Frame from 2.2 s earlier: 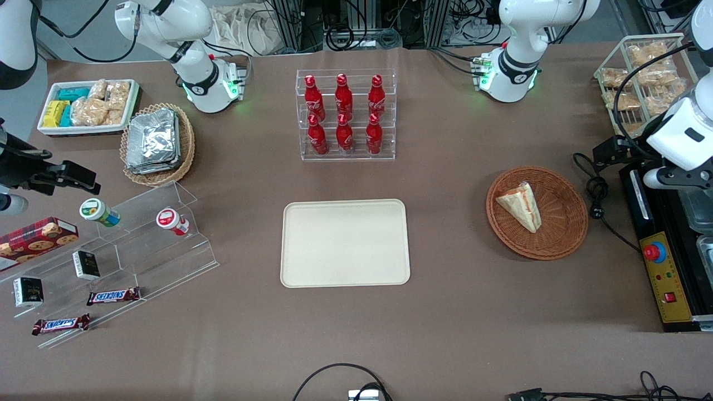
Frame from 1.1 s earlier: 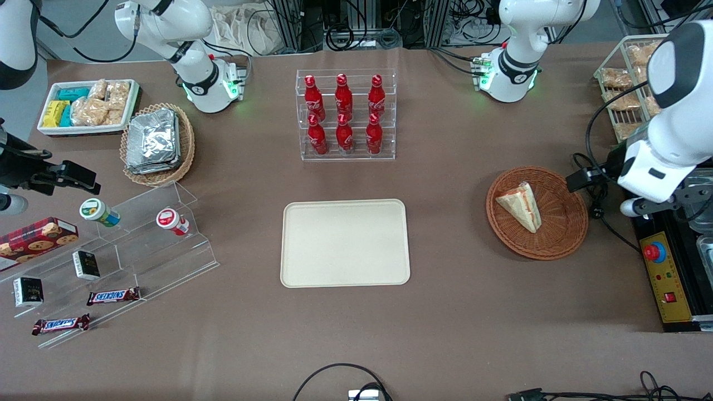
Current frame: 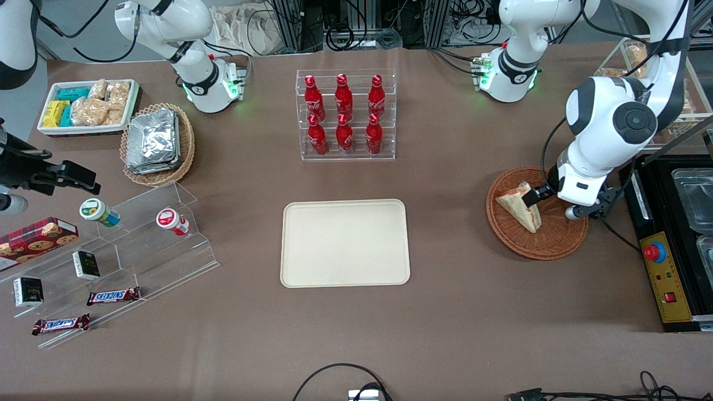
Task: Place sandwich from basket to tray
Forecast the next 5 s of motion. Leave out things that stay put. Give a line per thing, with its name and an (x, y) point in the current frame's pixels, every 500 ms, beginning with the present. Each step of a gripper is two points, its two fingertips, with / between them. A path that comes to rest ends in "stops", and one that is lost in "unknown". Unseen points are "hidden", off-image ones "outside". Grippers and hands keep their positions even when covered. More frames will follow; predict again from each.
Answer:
wrapped triangular sandwich: (520, 206) (520, 206) (520, 206) (520, 206) (520, 207) (526, 207) (533, 206) (514, 210) (477, 215) (445, 228) (414, 240)
gripper: (528, 204)/(556, 190) (520, 204)/(545, 189) (514, 204)/(537, 190) (513, 205)/(532, 193) (519, 202)/(524, 199) (522, 198)/(528, 194) (535, 193)/(541, 193) (524, 195)/(530, 195) (479, 199)/(486, 200) (444, 214)/(451, 215) (409, 219)/(415, 220)

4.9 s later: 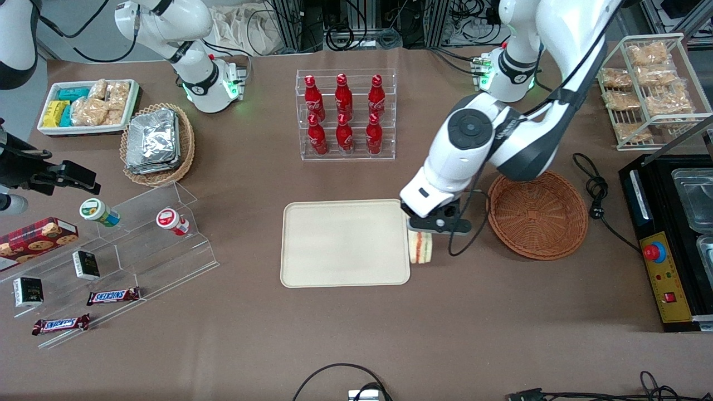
wrapped triangular sandwich: (420, 241) (393, 236) (393, 236) (382, 229) (383, 227) (384, 226) hidden hidden hidden (384, 226) (384, 226)
gripper: (419, 221)/(425, 222) (391, 217)/(397, 217) (391, 218)/(397, 219) (382, 214)/(387, 215) (383, 216)/(388, 217) (382, 217)/(390, 218) (372, 216)/(400, 219) (375, 232)/(407, 231) (403, 249)/(440, 242) (463, 265)/(501, 250) (493, 267)/(531, 250)

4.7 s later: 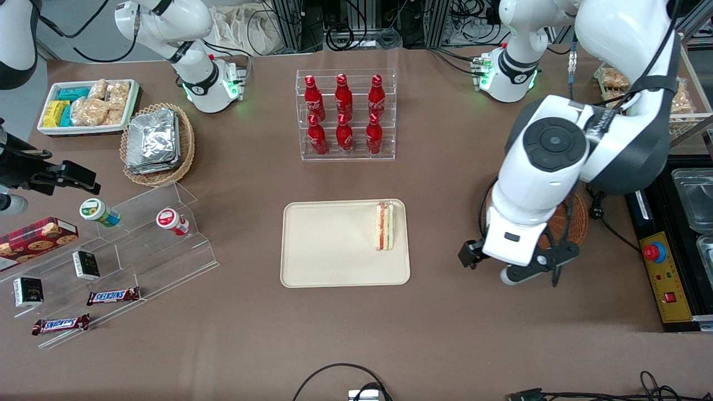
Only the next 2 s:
gripper: (473, 266)/(511, 249) (503, 266)/(541, 249) (546, 248)/(588, 235) (594, 212)/(641, 206) (607, 175)/(658, 176)

